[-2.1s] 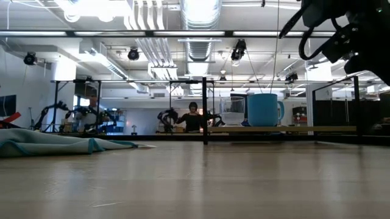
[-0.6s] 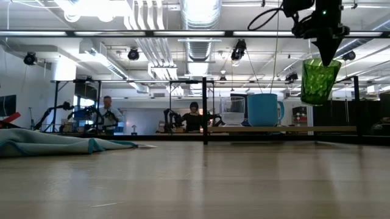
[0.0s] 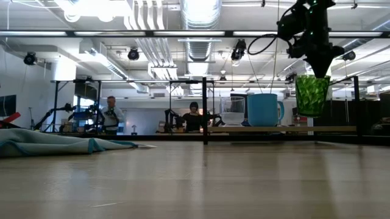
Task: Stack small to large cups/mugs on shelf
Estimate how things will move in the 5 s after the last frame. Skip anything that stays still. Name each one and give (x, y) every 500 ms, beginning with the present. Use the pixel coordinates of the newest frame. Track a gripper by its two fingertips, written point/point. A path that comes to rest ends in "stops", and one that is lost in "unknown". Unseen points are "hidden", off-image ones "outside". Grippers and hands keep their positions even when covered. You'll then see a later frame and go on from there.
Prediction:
green textured glass cup: (312, 96) (309, 105) stops
robot's left gripper: outside outside outside outside outside outside outside outside outside (112, 12)/(112, 12) (93, 17)/(93, 17)
robot's right gripper: (321, 80)/(321, 80) (316, 90)/(316, 90) (313, 91)/(316, 91) (306, 72)/(309, 72) (298, 36)/(301, 37) (308, 3)/(308, 3) outside outside outside outside (322, 10)/(322, 10)

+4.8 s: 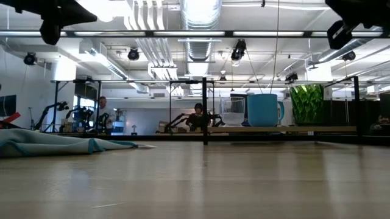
robot's left gripper: (102, 16)/(102, 16) (85, 16)/(85, 16) (96, 41)/(96, 41) (100, 38)/(100, 38) (100, 40)/(100, 40) (104, 53)/(104, 53) (105, 55)/(105, 55) (101, 44)/(101, 44) (101, 42)/(101, 42) (99, 51)/(99, 51) (99, 53)/(99, 53)
robot's right gripper: outside outside (319, 12)/(319, 12) (324, 4)/(324, 4) (319, 11)/(319, 11) (302, 35)/(302, 35) (302, 35)/(302, 35) (302, 35)/(302, 35) (301, 36)/(301, 36) (300, 51)/(300, 51) (300, 56)/(300, 56)

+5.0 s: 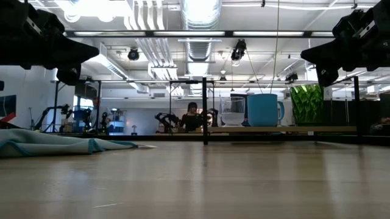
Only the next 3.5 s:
robot's right gripper: (300, 56)/(300, 56) (301, 54)/(301, 54) (305, 38)/(305, 38) stops

